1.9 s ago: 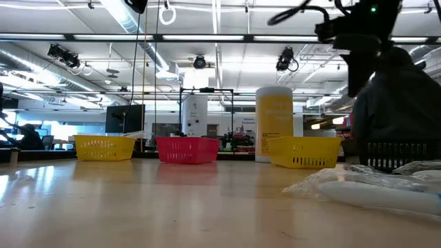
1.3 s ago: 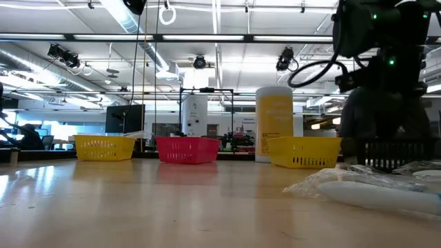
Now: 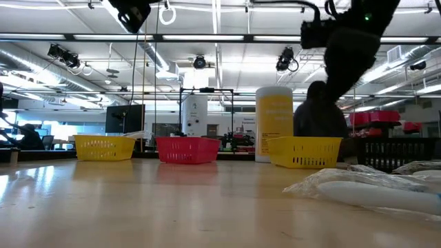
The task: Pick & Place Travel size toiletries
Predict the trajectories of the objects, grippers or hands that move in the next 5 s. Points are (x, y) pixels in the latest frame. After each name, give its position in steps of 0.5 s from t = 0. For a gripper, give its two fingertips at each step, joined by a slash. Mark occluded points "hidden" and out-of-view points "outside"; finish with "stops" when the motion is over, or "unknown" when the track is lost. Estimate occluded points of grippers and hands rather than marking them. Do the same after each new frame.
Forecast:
plastic-wrapped toothbrush: (429, 171) (429, 171) (429, 171) (429, 171) (429, 171) (420, 160) (336, 83) (263, 33) (241, 38) (235, 42) (231, 46)
robot's left gripper: outside (170, 39)/(164, 28) (172, 29)/(168, 18) (164, 43)/(162, 33) (162, 41)/(159, 30) (164, 41)/(162, 31) (177, 28)/(175, 15) (219, 26)/(222, 12) (230, 36)/(235, 20) (235, 38)/(237, 28) (234, 39)/(235, 36)
robot's right gripper: (323, 110)/(324, 110) (337, 82)/(326, 95) outside/(438, 118) outside outside outside (310, 79)/(309, 80) outside (220, 5)/(220, 7) (219, 13)/(219, 15) (221, 23)/(221, 33)

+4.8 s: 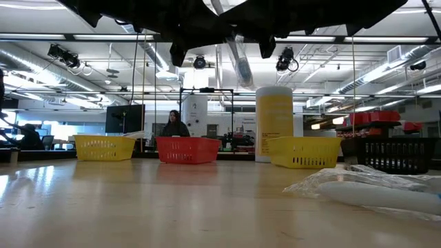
plastic-wrapped toothbrush: (234, 45) (204, 48) (139, 68) (117, 97) (118, 118) (118, 131) stops
robot's left gripper: (235, 35)/(236, 33) (222, 49)/(222, 46) (141, 69)/(142, 68) (121, 94)/(122, 94) (114, 123)/(116, 124) (106, 129)/(113, 132) (108, 118)/(114, 121) (134, 73)/(140, 70) (137, 63)/(142, 55) (67, 98)/(77, 88) outside
robot's right gripper: (220, 20)/(219, 26) (236, 30)/(236, 43) outside/(249, 13) outside/(250, 14) (255, 5)/(251, 19) (256, 7)/(252, 21) (256, 8)/(252, 22) (261, 20)/(256, 34) (273, 30)/(266, 46) (288, 62)/(281, 76) (285, 57)/(278, 71)

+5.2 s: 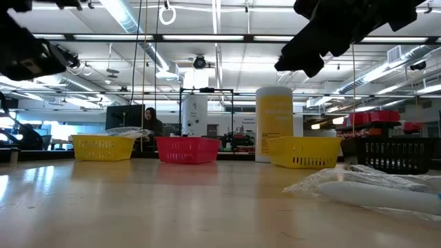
white toiletry in clear wrapper: hidden hidden hidden hidden hidden hidden hidden (1, 170) (79, 156) (152, 124) (189, 114)
robot's left gripper: outside outside outside outside outside outside outside (1, 185)/outside (95, 162)/(72, 171) (166, 134)/(167, 140) (188, 106)/(194, 107)

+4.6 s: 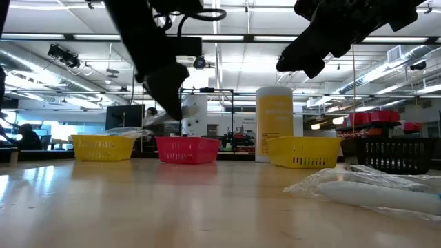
white toiletry in clear wrapper: (171, 116) (196, 113) (186, 138) (185, 149) (185, 153) stops
robot's left gripper: (175, 117)/(179, 121) (197, 112)/(203, 112) (191, 141)/(198, 141) (189, 145)/(198, 147) (197, 120)/(207, 119) (201, 80)/(210, 76) (186, 77)/(196, 73) (180, 73)/(190, 69) stops
robot's right gripper: (284, 57)/(278, 69) (283, 57)/(277, 69) (283, 57)/(277, 69) (289, 63)/(282, 77) (311, 69)/(298, 84) (368, 87)/(350, 106) (438, 126)/(428, 145) outside outside/(436, 159) (361, 170)/(371, 181) (359, 183)/(363, 187)

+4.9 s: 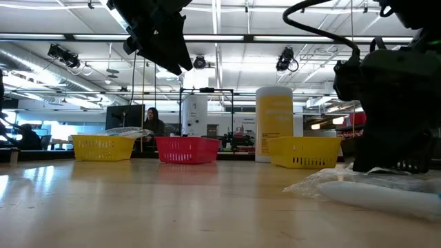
flat clear plastic packet: (376, 174) (374, 151) (372, 127) (375, 124) (381, 144) hidden hidden hidden hidden hidden hidden
robot's left gripper: (180, 73)/(191, 69) (180, 74)/(190, 69) (180, 74)/(190, 69) (182, 72)/(192, 67) (183, 72)/(193, 67) (188, 71)/(198, 61) (192, 61)/(201, 48) (195, 49)/(201, 33) (195, 49)/(203, 32) (197, 46)/(204, 26) (202, 39)/(210, 16)
robot's right gripper: (355, 180)/(361, 185) (360, 179)/(362, 181) (340, 116)/(342, 118) (366, 127)/(366, 127) (370, 144)/(371, 145) (344, 116)/(347, 120) (324, 79)/(321, 93) (347, 39)/(336, 68) (395, 62)/(373, 96) (394, 150)/(381, 170) (380, 191)/(363, 196)

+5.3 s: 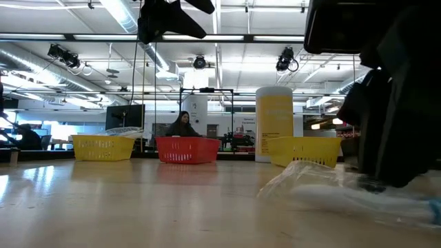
wrapped blue and white toothbrush: (380, 199) (371, 186) (351, 161) (343, 159) (334, 158) (325, 157) (319, 170) (314, 181) (313, 180) (295, 167) (270, 130)
robot's left gripper: (204, 36)/(212, 12) (203, 35)/(211, 11) (195, 41)/(195, 25) (247, 94)/(244, 86) (254, 103)/(251, 88) (248, 127)/(242, 116) (239, 130)/(232, 120) (242, 130)/(235, 119) (242, 131)/(235, 121) (243, 131)/(236, 121) (243, 131)/(236, 125)
robot's right gripper: (379, 182)/(362, 188) (354, 185)/(354, 186) (297, 133)/(297, 133) (296, 139)/(296, 139) (290, 136)/(290, 136) (265, 121)/(265, 121) (255, 115)/(255, 115) (299, 133)/(290, 137) (316, 199)/(302, 191) (295, 168)/(294, 168) (266, 129)/(265, 129)

